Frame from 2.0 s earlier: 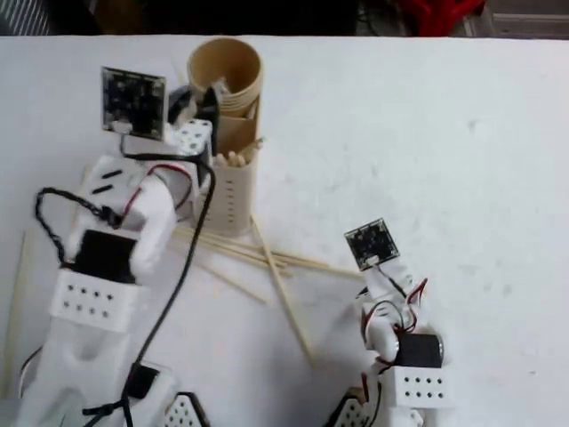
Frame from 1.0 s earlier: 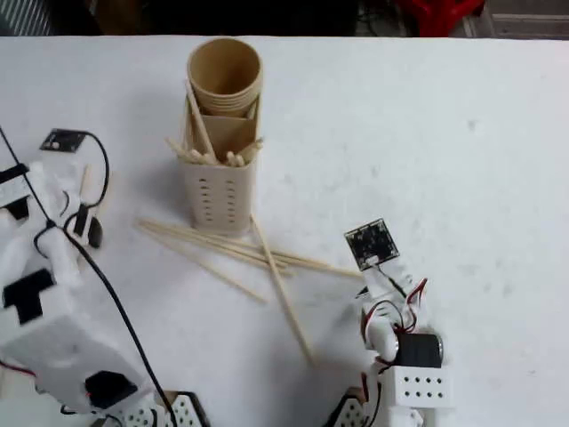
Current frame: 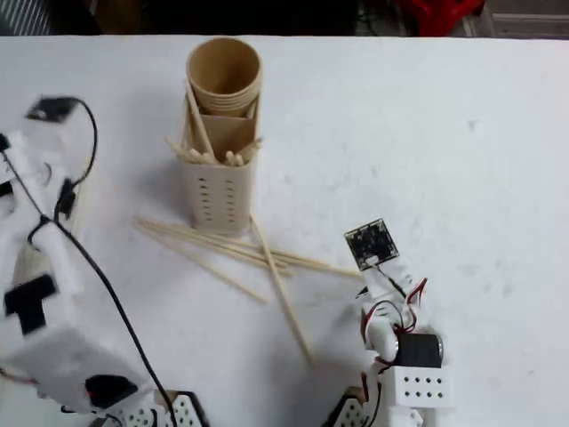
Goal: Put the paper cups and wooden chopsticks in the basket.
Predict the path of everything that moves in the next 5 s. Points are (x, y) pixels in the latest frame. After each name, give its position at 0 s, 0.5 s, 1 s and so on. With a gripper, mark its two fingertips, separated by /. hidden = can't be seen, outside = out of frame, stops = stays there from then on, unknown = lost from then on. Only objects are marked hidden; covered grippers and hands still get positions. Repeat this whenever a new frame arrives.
wooden chopstick: (63, 209) (64, 125) (130, 67) (175, 73) (196, 113) (198, 138) stops
wooden chopstick: (76, 224) (76, 224) hidden hidden (76, 224) (76, 224) (80, 224) (67, 203) (67, 156) (136, 111) (191, 84)
left gripper: (61, 213)/(68, 216) (64, 148)/(72, 149) (122, 49)/(133, 51) (169, 50)/(181, 49) (111, 67)/(133, 69) (66, 161)/(89, 164) (78, 221)/(91, 223) (66, 204)/(73, 205) (66, 150)/(74, 151) (132, 94)/(142, 94) (186, 61)/(196, 60)

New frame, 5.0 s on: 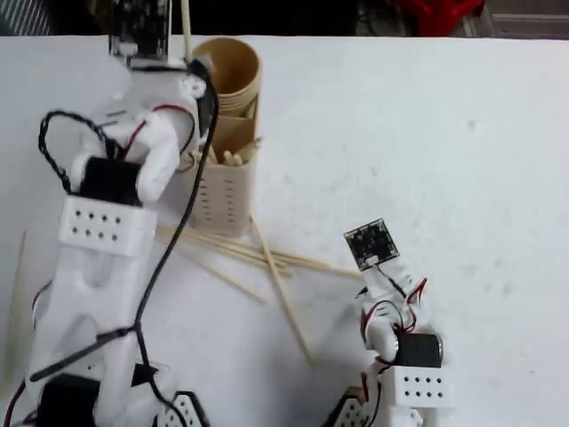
wooden chopstick: (191, 84) (196, 130) (196, 138) (196, 138) (196, 138) (196, 138) (196, 138) (198, 141) (201, 146) stops
wooden chopstick: (14, 311) hidden (14, 311) hidden hidden hidden (201, 62) (212, 76) (226, 93) stops
left gripper: (186, 61)/(196, 60) (111, 77)/(151, 76) (7, 220)/(29, 220) (7, 235)/(23, 235) (6, 251)/(16, 250) (38, 145)/(49, 146) (163, 56)/(174, 56) (200, 48)/(211, 48) (209, 58)/(220, 57) (202, 36)/(235, 39) (207, 26)/(249, 31)

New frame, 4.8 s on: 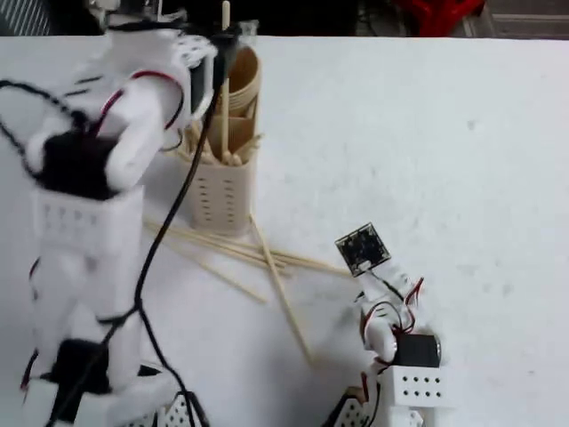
wooden chopstick: (226, 93) (226, 96) (234, 122) (240, 142) stops
wooden chopstick: (282, 289) (282, 289) (282, 289) (282, 289) (282, 289) (282, 289) (280, 289) (296, 291) (322, 275) (337, 266) (342, 263)
left gripper: (197, 22)/(244, 28) (222, 32)/(256, 34) (192, 38)/(223, 39) (143, 68)/(170, 69) (55, 183)/(71, 184) (96, 228)/(109, 228) stops
right gripper: (356, 300)/(365, 292) (356, 300)/(365, 292) (356, 300)/(365, 292) (359, 296)/(369, 289) (355, 281)/(368, 274) (288, 283)/(305, 270) (276, 298)/(295, 284) (290, 292)/(301, 284) (320, 279)/(324, 270) (339, 272)/(343, 262) (347, 274)/(350, 261)

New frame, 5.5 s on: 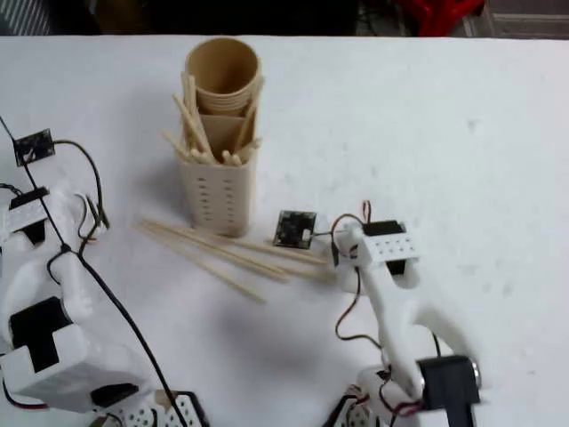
wooden chopstick: (340, 265) (340, 270) (341, 267) (359, 262) (360, 216) (286, 85) (229, 67) (203, 94) (204, 114) stops
wooden chopstick: (343, 280) (343, 278) (344, 271) (360, 265) (360, 219) (288, 89) (229, 73) (204, 101) (202, 121) stops
left gripper: (96, 227)/(108, 226) (96, 227)/(108, 226) (96, 227)/(108, 226) (96, 227)/(108, 226) (94, 228)/(107, 228) (94, 228)/(107, 228) (93, 228)/(106, 228) (93, 228)/(105, 228) (89, 223)/(102, 222) (79, 181)/(93, 180) (107, 77)/(121, 76)
right gripper: (344, 285)/(348, 262) (340, 286)/(341, 269) (336, 271)/(338, 262) (355, 265)/(357, 257) (358, 222)/(365, 215) (276, 87)/(289, 81) (210, 32)/(221, 27) (173, 35)/(189, 30) (194, 61)/(215, 51) (276, 105)/(300, 92) (327, 170)/(350, 160)

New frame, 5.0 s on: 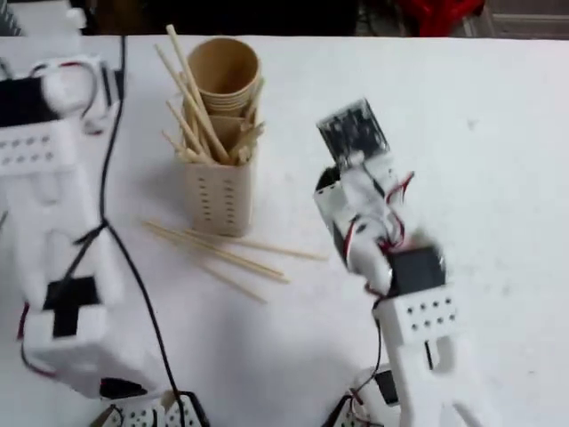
stack of brown paper cups: (224, 80) (224, 80) (224, 80) (224, 80) (223, 80) (218, 79) (205, 80) (215, 80) stops
wooden chopstick: (201, 151) (201, 151) (201, 151) (201, 151) (201, 151) (197, 151) (188, 154) (194, 153) stops
wooden chopstick: (204, 114) (216, 114) (204, 117) (204, 117) (204, 118) (199, 124) (195, 140) (210, 146) stops
wooden chopstick: (202, 121) (234, 149) (234, 149) (234, 149) (234, 149) (230, 150) (218, 154) (223, 155) hidden hidden hidden
left gripper: (107, 77)/(121, 76) (191, 51)/(204, 49) (158, 68)/(171, 67) (169, 144)/(182, 147) (161, 241)/(172, 249) (137, 244)/(147, 252) (116, 227)/(126, 233) (88, 192)/(100, 195) (82, 192)/(95, 193) (83, 202)/(95, 202) (83, 202)/(95, 202)
right gripper: (327, 170)/(350, 160) (268, 169)/(288, 157) (280, 175)/(300, 164) (321, 216)/(340, 205) (346, 273)/(364, 260) (349, 285)/(367, 273) (346, 277)/(364, 265) (332, 228)/(353, 218) (272, 171)/(295, 162) (222, 143)/(247, 134) (227, 148)/(251, 139)

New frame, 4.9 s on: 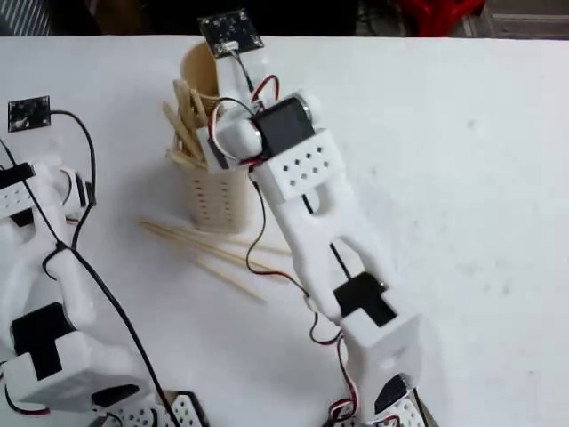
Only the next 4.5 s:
beige perforated basket: (217, 161) (222, 153) (261, 138) (249, 136) (233, 139) (224, 141) (222, 142) (231, 141) (246, 140) (260, 138)
stack of brown paper cups: (217, 81) (220, 75) (296, 69) (278, 65) (248, 69) (230, 69) (224, 70) (241, 70) (266, 71) (292, 71)
wooden chopstick: (202, 145) (205, 139) (269, 126) (257, 125) hidden (207, 127) (208, 129) (223, 133) (247, 138) (271, 142)
wooden chopstick: (194, 142) (197, 136) (265, 120) (254, 120) hidden (202, 125) (203, 126) (218, 129) (242, 135) (267, 140)
wooden chopstick: (196, 152) (203, 149) (271, 133) (259, 133) hidden (203, 145) (203, 145) (220, 146) (246, 148) (273, 149)
wooden chopstick: hidden (236, 140) (280, 135) hidden hidden hidden hidden hidden hidden (279, 147)
wooden chopstick: (212, 148) (220, 142) (278, 125) (263, 125) (213, 125) (210, 126) (212, 129) (228, 134) (253, 140) (278, 146)
wooden chopstick: hidden (226, 149) (281, 140) (267, 139) hidden (216, 139) (217, 139) (231, 143) (255, 149) (278, 155)
right gripper: (221, 152)/(247, 142) (252, 129)/(267, 125) (325, 114)/(338, 113) (276, 125)/(289, 120) (228, 149)/(244, 139) (229, 138)/(249, 125) (234, 135)/(253, 123) (255, 129)/(272, 120) (286, 118)/(302, 112) (317, 107)/(333, 103)

